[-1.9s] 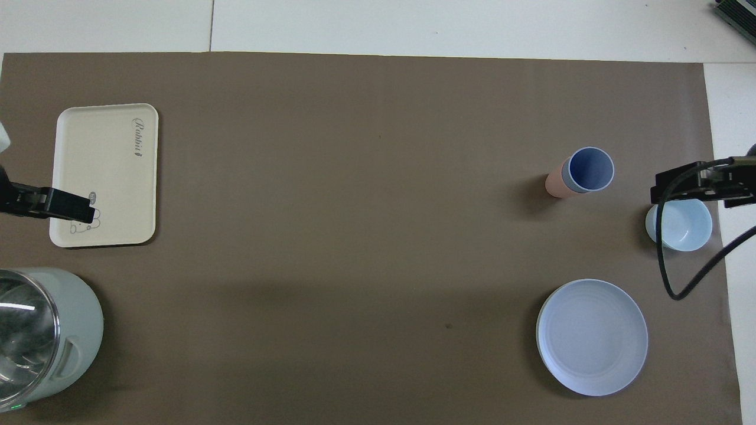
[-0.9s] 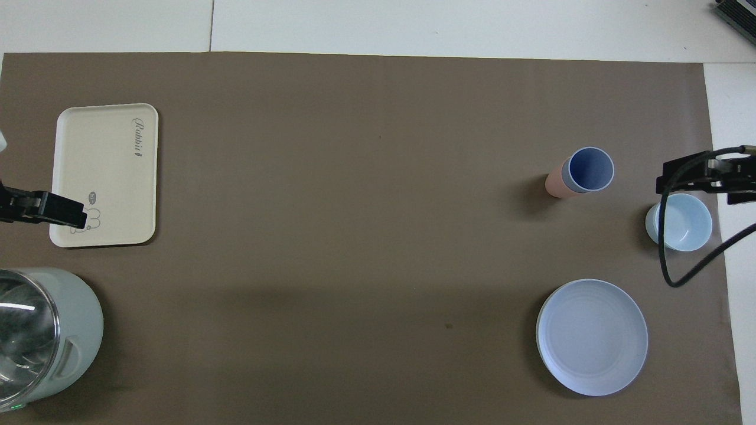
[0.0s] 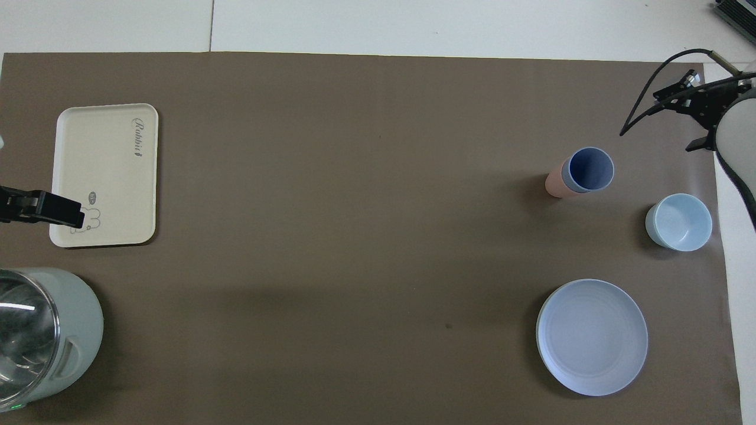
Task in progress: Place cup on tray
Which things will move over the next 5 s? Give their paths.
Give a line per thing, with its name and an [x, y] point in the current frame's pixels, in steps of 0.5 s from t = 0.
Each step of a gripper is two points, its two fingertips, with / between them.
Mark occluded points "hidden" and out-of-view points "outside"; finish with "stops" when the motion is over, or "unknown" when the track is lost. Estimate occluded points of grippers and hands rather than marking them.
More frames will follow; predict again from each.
blue cup: [585, 172] [585, 172] [585, 172] [585, 172] [567, 175] [531, 171] [470, 177] [390, 187] [380, 187] [378, 183] [369, 171]
pink cup: [572, 177] [572, 177] [572, 177] [572, 177] [556, 179] [523, 175] [468, 180] [390, 190] [380, 190] [384, 187] [399, 177]
robot's left gripper: [74, 221]/[6, 216] [74, 218]/[6, 213] [74, 218]/[6, 214] [74, 218]/[6, 214] [74, 218]/[6, 214] [81, 217]/[14, 213] [223, 176]/[166, 196] [350, 179]/[296, 207] [364, 188]/[319, 209] [355, 191]/[349, 194] [350, 181]/[347, 182]
robot's right gripper: [691, 143]/[654, 110] [657, 152]/[638, 112] [619, 177]/[606, 139] [584, 196]/[572, 160] [555, 198]/[547, 166] [500, 198]/[492, 161] [440, 213]/[432, 173] [388, 220]/[384, 177] [387, 218]/[383, 175] [387, 216]/[384, 172] [400, 204]/[399, 161]

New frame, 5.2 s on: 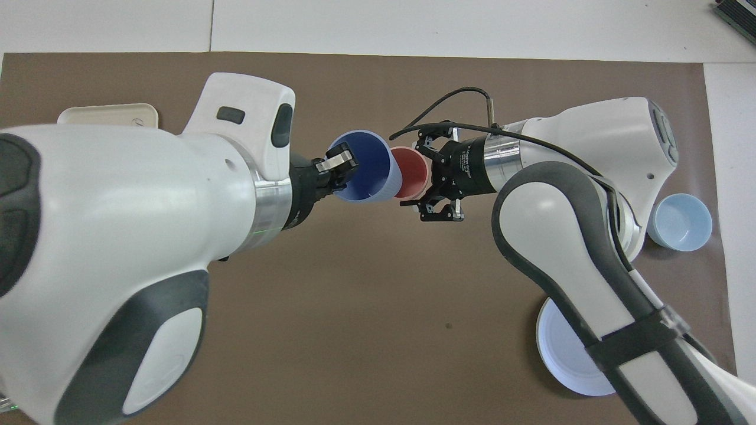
blue cup: [366, 168] [251, 144] [142, 154] [92, 174] [101, 180] stops
pink cup: [404, 174] [471, 143] [542, 159] [559, 181] [569, 188] stops
robot's left gripper: [335, 179]/[332, 181] [221, 155]/[218, 157] [108, 159]/[106, 160] [49, 180]/[47, 181] [79, 184]/[75, 185] [101, 173]/[62, 179] [111, 186]/[56, 177] [93, 207]/[27, 201] stops
robot's right gripper: [404, 200]/[403, 157] [459, 172]/[464, 130] [526, 185]/[533, 150] [549, 205]/[552, 172] [557, 208]/[560, 176] [568, 211]/[571, 172] [596, 211]/[599, 171] [650, 211]/[634, 171] [661, 229]/[617, 207] [645, 232]/[593, 219] [685, 203]/[624, 194]

